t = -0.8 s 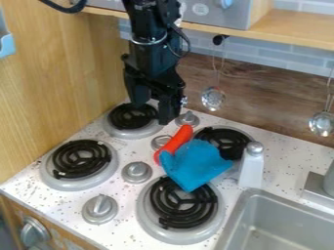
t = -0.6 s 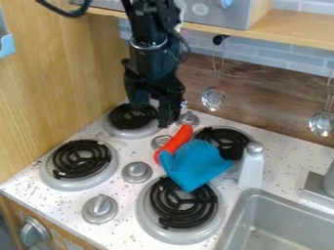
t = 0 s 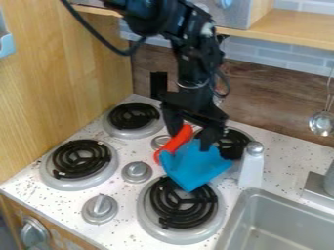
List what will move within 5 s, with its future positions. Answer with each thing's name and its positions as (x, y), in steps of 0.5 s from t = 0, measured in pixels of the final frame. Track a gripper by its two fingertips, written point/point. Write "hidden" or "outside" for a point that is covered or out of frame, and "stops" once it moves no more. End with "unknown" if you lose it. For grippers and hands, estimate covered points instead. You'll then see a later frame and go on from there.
white salt shaker with silver cap: (252, 165) (252, 165) (252, 165) (252, 165) (250, 164) (249, 164) (246, 164) (243, 162) (215, 141) (164, 129) (113, 132)
black robot gripper: (175, 136)/(205, 151) (210, 138)/(246, 151) (222, 144)/(260, 154) (226, 148)/(264, 156) (229, 153)/(264, 159) (231, 158)/(265, 163) (232, 164)/(260, 170) (230, 164)/(256, 170) (201, 143)/(228, 147) (149, 133)/(176, 135) (99, 136)/(125, 137)

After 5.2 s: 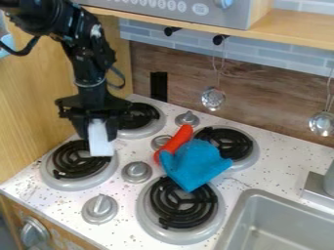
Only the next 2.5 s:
white salt shaker with silver cap: (100, 135) (94, 151) (88, 167) (92, 174) (108, 171) (117, 171)
black robot gripper: (86, 139)/(112, 140) (80, 155)/(106, 156) (74, 171)/(100, 173) (78, 178)/(105, 180) (95, 175)/(121, 176) (104, 174)/(130, 175)

